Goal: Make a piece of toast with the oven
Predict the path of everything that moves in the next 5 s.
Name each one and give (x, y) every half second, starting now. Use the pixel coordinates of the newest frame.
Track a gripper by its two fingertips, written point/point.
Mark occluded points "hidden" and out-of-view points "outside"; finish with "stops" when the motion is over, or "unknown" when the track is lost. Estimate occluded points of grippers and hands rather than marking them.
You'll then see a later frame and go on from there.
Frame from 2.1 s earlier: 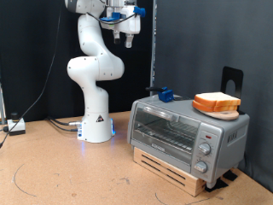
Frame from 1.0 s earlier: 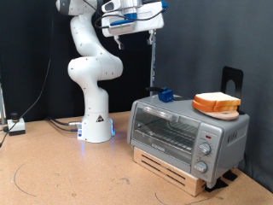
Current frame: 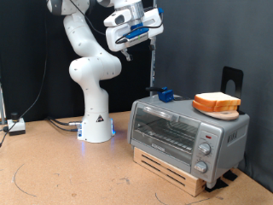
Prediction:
glass oven door with handle: (163, 134) (163, 134) (163, 134) (163, 134) (163, 134) (163, 134) (162, 134) (160, 135) (157, 138) (156, 140) (154, 142)
gripper: (132, 59)/(151, 51) (136, 74)/(155, 64) (142, 77)/(161, 66) (147, 91)/(164, 79) (146, 97)/(162, 84) (138, 116)/(155, 104) (136, 121)/(152, 109) (129, 122)/(147, 112) (119, 127)/(140, 118) (116, 140)/(137, 133) (121, 141)/(142, 131)

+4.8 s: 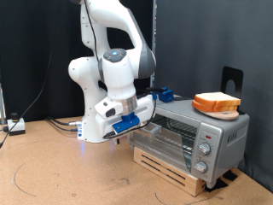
glass oven door with handle: (155, 141) (154, 143) (152, 146) (149, 150) (146, 157) (143, 165) (142, 170) stops
gripper: (119, 142)/(140, 133) (120, 140)/(141, 130) (116, 146)/(138, 139) (113, 153)/(137, 146) (102, 167)/(126, 161) (96, 177)/(120, 172) (92, 183)/(117, 180) (87, 173)/(113, 169) (97, 164)/(121, 155) (113, 143)/(133, 128) (110, 129)/(130, 114)

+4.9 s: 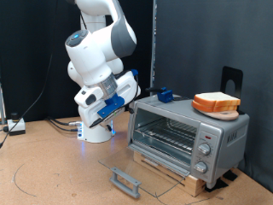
gripper: (110, 129)/(130, 114) (131, 117)/(143, 99) (140, 101)/(141, 85) (162, 80)/(153, 73) (166, 70)/(155, 65) (167, 66)/(153, 62) (164, 58)/(151, 55) (162, 60)/(151, 57) (169, 70)/(156, 65) (168, 77)/(156, 72) (166, 87)/(153, 81)

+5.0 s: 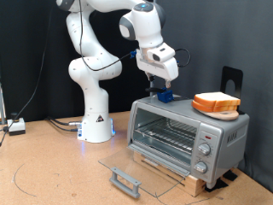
black-handled fork with blue grip block: (166, 95) (166, 95) (166, 95) (166, 95) (166, 95) (167, 93) (166, 87) (163, 88) (153, 87) (143, 86) (133, 85)
gripper: (166, 87)/(153, 81) (166, 94)/(153, 89) (171, 97)/(157, 92) (173, 98)/(159, 92) (170, 99)/(161, 95) (170, 97)/(163, 94) (169, 87)/(163, 84) (163, 91)/(159, 89) (146, 89)/(144, 87) (126, 89)/(125, 86) (132, 88)/(130, 86)

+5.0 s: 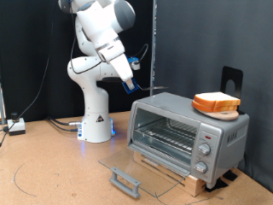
black-handled fork with blue grip block: (133, 85) (140, 91) (147, 97) (158, 101) (164, 102) (166, 102) (168, 102) (169, 102) (174, 100) (179, 98) (184, 97)
gripper: (132, 88)/(130, 86) (137, 94)/(134, 90) (145, 100)/(143, 97) (157, 104)/(153, 101) (164, 105)/(160, 101) (166, 105)/(162, 102) (167, 105)/(163, 102) (168, 105)/(163, 102) (174, 104)/(169, 100) (179, 101)/(174, 98) (182, 100)/(177, 97)

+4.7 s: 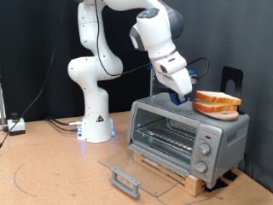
black-handled fork with blue grip block: (181, 97) (185, 98) (189, 99) (191, 99) (191, 97) (188, 93) (175, 96) (150, 97) (136, 98) (115, 99) (96, 102)
slice of bread: (218, 98) (218, 98) (218, 99) (219, 98) (219, 95) (216, 91) (205, 92) (180, 93) (167, 96) (145, 94) (128, 99)
gripper: (181, 100)/(176, 97) (184, 102)/(179, 98) (188, 102)/(183, 99) (191, 102)/(186, 98) (192, 101)/(187, 98) (187, 97)/(182, 94) (174, 100)/(171, 96) (148, 100)/(145, 96) (133, 102)/(131, 98) (111, 102)/(110, 98) (93, 106)/(93, 101)

